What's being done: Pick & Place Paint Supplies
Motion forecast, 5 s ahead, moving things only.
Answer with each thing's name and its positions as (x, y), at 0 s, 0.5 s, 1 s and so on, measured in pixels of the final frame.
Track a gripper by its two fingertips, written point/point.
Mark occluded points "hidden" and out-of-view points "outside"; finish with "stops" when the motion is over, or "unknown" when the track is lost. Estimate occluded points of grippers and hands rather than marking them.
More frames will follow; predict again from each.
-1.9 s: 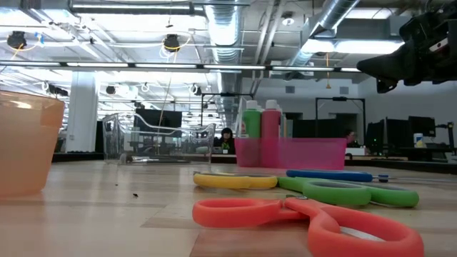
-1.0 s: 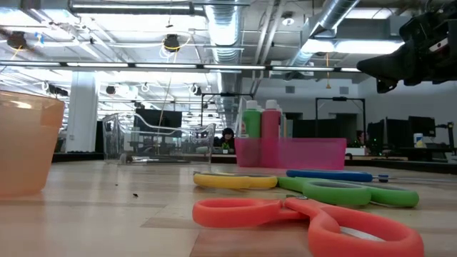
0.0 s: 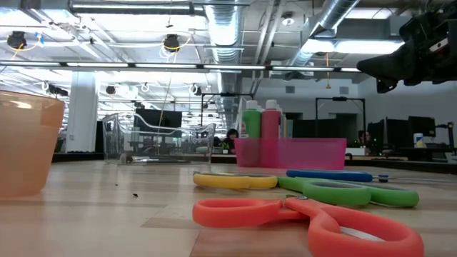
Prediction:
yellow scissors: (231, 179) (231, 179) (231, 179) (231, 179) (231, 179) (231, 179) (231, 179) (231, 179) (231, 179) (230, 181) (214, 179)
orange scissors: (308, 220) (308, 220) (308, 220) (308, 220) (308, 220) (308, 220) (308, 220) (308, 220) (308, 220) (308, 220) (318, 222)
robot's left gripper: outside outside outside outside outside (211, 51)/(205, 29) (233, 100)/(220, 91) (210, 129)/(188, 122) (223, 102)/(202, 94) (215, 179)/(189, 179) (214, 188)/(206, 189)

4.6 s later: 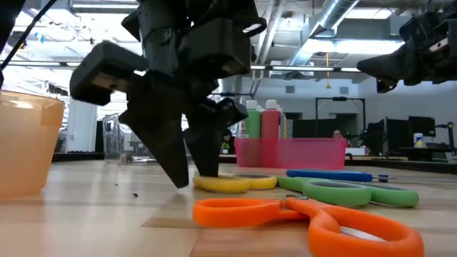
yellow scissors: (230, 181) (210, 178) hidden hidden hidden hidden hidden hidden hidden hidden hidden
orange scissors: (308, 220) (320, 222) stops
robot's left gripper: (212, 186)/(187, 188) (213, 188)/(209, 189) (220, 158)/(219, 158) outside outside outside outside outside outside outside outside

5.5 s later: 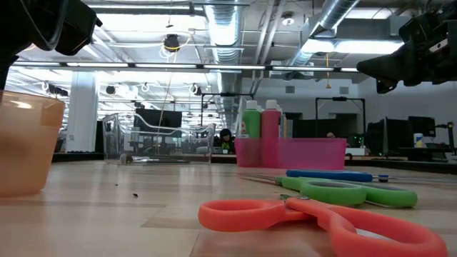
green scissors: (333, 190) (333, 190) (333, 190) (333, 190) (333, 190) (333, 190) (333, 190) (308, 185) (290, 182) (287, 172) (293, 120)
robot's left gripper: outside outside outside (270, 7)/outside (329, 58)/(337, 40) (330, 107)/(337, 92) (334, 138)/(337, 129) (308, 193)/(308, 195) (272, 195)/(271, 198) (266, 199)/(266, 199) (296, 114)/(297, 113)

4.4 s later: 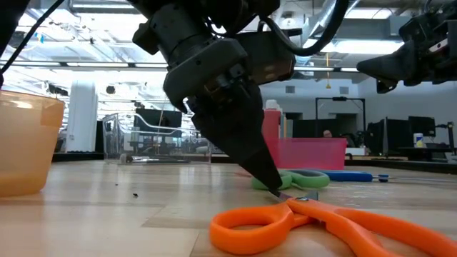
green scissors: (286, 178) (292, 127) (350, 170) (360, 178) (361, 178) (324, 179) (312, 179) (303, 179) (290, 179) (269, 178) (248, 178)
blue scissors: (356, 176) (356, 176) (357, 176) (358, 176) (358, 176) (365, 178) (366, 178) stops
robot's left gripper: (266, 199)/(266, 199) (288, 147)/(289, 146) outside outside (393, 143)/(393, 143) (345, 189)/(345, 189) (243, 164)/(243, 164) (276, 111)/(287, 105) (268, 171)/(290, 166) (240, 196)/(253, 198) (198, 200)/(200, 201)

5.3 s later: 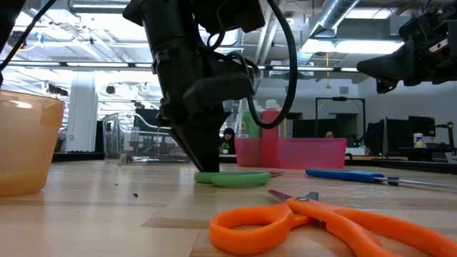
green scissors: (237, 178) (228, 118) (220, 58) hidden hidden hidden hidden hidden hidden hidden hidden
robot's left gripper: (188, 203)/(189, 204) (170, 152)/(170, 152) (180, 112)/(180, 112) outside outside outside outside outside outside outside outside

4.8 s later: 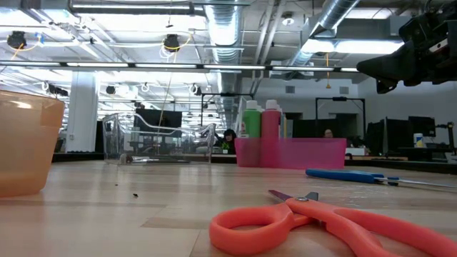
robot's left gripper: outside outside outside outside outside outside outside (232, 8)/outside (230, 130)/(255, 109) (207, 152)/(236, 133) outside

